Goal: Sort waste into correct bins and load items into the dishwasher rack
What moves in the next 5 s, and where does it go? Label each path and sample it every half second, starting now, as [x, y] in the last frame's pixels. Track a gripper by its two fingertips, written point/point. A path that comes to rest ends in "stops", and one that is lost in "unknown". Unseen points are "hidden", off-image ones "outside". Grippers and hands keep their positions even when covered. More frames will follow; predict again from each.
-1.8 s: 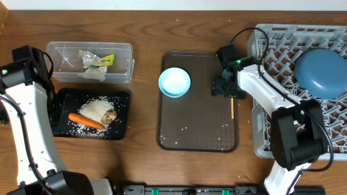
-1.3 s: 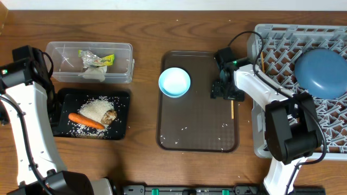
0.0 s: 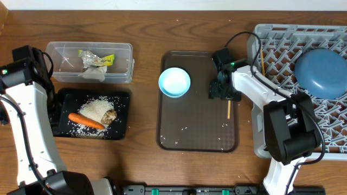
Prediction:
wooden chopstick: [230, 91] [228, 92] [227, 91] [223, 90] [220, 89] [221, 89] [229, 86] [264, 65] [276, 58] [269, 70] [264, 75]
robot's right gripper: [213, 95]/[230, 97] [213, 96]/[229, 98] [215, 92]/[230, 95] [216, 90]/[225, 92] [220, 91]/[220, 91] [220, 91]/[220, 91] [231, 82]/[231, 82] [266, 63]/[266, 63] [278, 61]/[278, 61] [271, 64]/[272, 64] [262, 64]/[277, 65]

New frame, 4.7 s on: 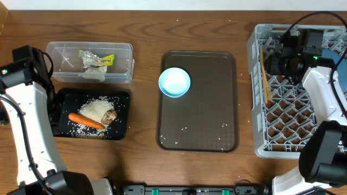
small light blue bowl: [174, 82] [174, 82] [174, 82] [174, 83] [175, 84] [178, 87] [181, 89] [197, 88] [224, 88] [251, 88] [277, 87]
robot's right gripper: [265, 63]/[277, 64] [255, 60]/[274, 62] [191, 67]/[212, 57] [153, 101]/[169, 88] [160, 104]/[173, 93] [167, 100]/[171, 98] [170, 98]/[170, 98] [183, 88]/[183, 88] [211, 82]/[211, 82] [239, 77]/[239, 77] [281, 79]/[281, 79]

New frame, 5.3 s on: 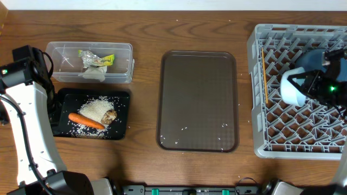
small light blue bowl: [293, 87] [273, 90] [285, 91] [287, 91] [292, 101] [296, 111] [297, 116] stops
robot's right gripper: [288, 78]/[288, 78] [273, 82]/[273, 82] [285, 85]/[285, 85] [285, 87]/[285, 87] [294, 94]/[295, 94] [303, 99]/[312, 111] [305, 99]/[315, 110] [267, 94]/[280, 97] [267, 108]/[283, 110] [258, 112]/[285, 117] [258, 112]/[285, 117]

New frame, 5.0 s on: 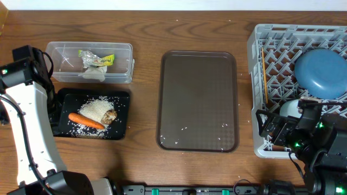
robot's left gripper: [45, 136]/[43, 107] [45, 136]/[43, 107] [45, 136]/[43, 107] [45, 136]/[43, 107] [45, 136]/[43, 107] [45, 136]/[43, 107] [45, 136]/[43, 107] [45, 136]/[43, 107] [45, 136]/[44, 107] [49, 140]/[52, 109] [88, 134]/[92, 109]
robot's right gripper: [258, 112]/[285, 117] [255, 111]/[283, 115] [248, 103]/[275, 102] [249, 110]/[275, 111] [252, 111]/[281, 110] stops

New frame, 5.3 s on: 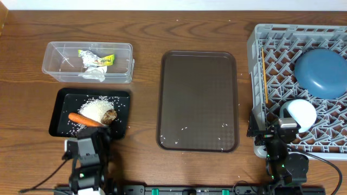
robot's left gripper: [98, 151]/[100, 127] [94, 134]/[108, 116] [87, 121]/[112, 111] [92, 113]/[119, 108] [93, 112]/[121, 110] [88, 113]/[116, 109] stops

